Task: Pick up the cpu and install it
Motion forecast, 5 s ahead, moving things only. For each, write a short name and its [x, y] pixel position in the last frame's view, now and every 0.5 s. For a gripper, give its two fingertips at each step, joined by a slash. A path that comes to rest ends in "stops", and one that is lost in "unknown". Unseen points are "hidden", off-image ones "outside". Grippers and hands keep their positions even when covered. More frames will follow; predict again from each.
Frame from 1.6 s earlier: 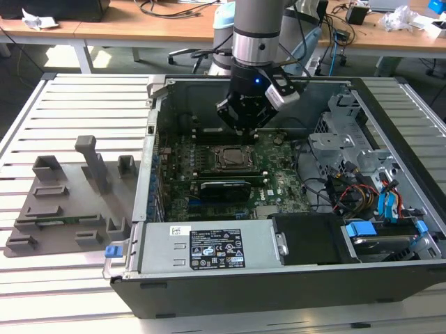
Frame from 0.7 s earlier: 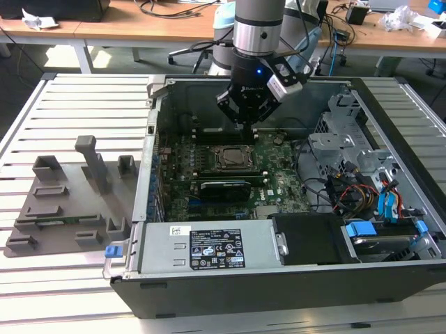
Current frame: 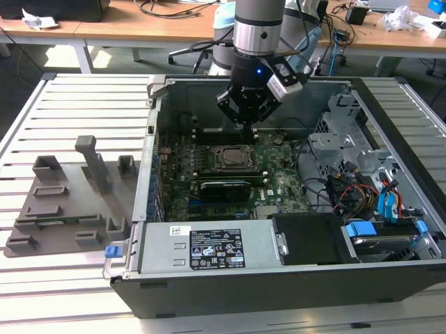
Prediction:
gripper: [245, 138]/[245, 138] [245, 138]/[245, 138] [245, 140]/[245, 140] [246, 142]/[245, 142] [246, 143]/[246, 143] [246, 144]/[246, 144] [246, 145]/[246, 145] [247, 147]/[246, 147] [247, 151]/[247, 151] [247, 153]/[247, 153] [246, 147]/[245, 147]

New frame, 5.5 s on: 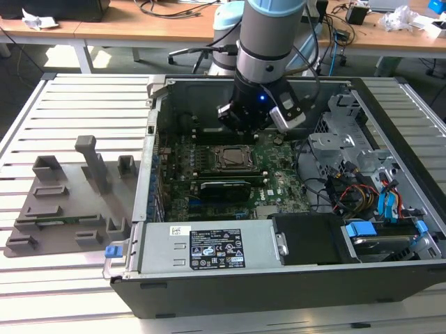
gripper: [245, 139]/[244, 139] [244, 136]/[244, 136] [244, 131]/[243, 131] [244, 137]/[244, 137] [245, 143]/[245, 143] [245, 143]/[245, 143] [246, 145]/[245, 145] [246, 151]/[246, 151] [246, 159]/[246, 159] [238, 163]/[238, 163] [232, 164]/[232, 164]

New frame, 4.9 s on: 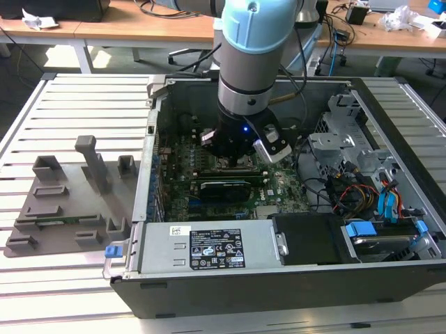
gripper: [232, 165]/[232, 165] [226, 166]/[226, 166] [221, 168]/[220, 168] [218, 170]/[217, 170] stops

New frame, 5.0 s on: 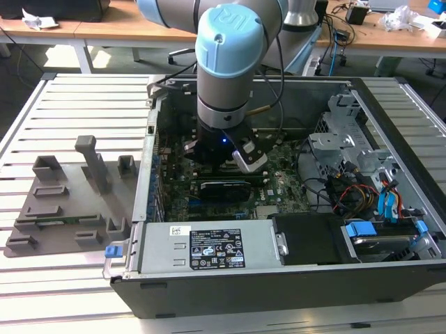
gripper: [216, 170]/[216, 170] [219, 174]/[218, 174] [223, 176]/[222, 176] [226, 177]/[225, 177] [228, 178]/[228, 178] [231, 178]/[231, 178] [234, 179]/[234, 179] [236, 179]/[236, 179] [237, 175]/[236, 175] [236, 170]/[235, 170] [235, 164]/[234, 164]

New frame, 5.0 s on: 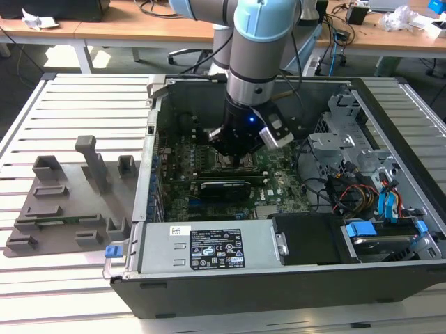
gripper: [235, 164]/[234, 164] [234, 157]/[234, 157] [235, 153]/[234, 153] [235, 147]/[235, 147] [236, 143]/[235, 143] [236, 139]/[236, 139] [237, 135]/[237, 135] [237, 130]/[237, 130] [238, 126]/[238, 126] stops

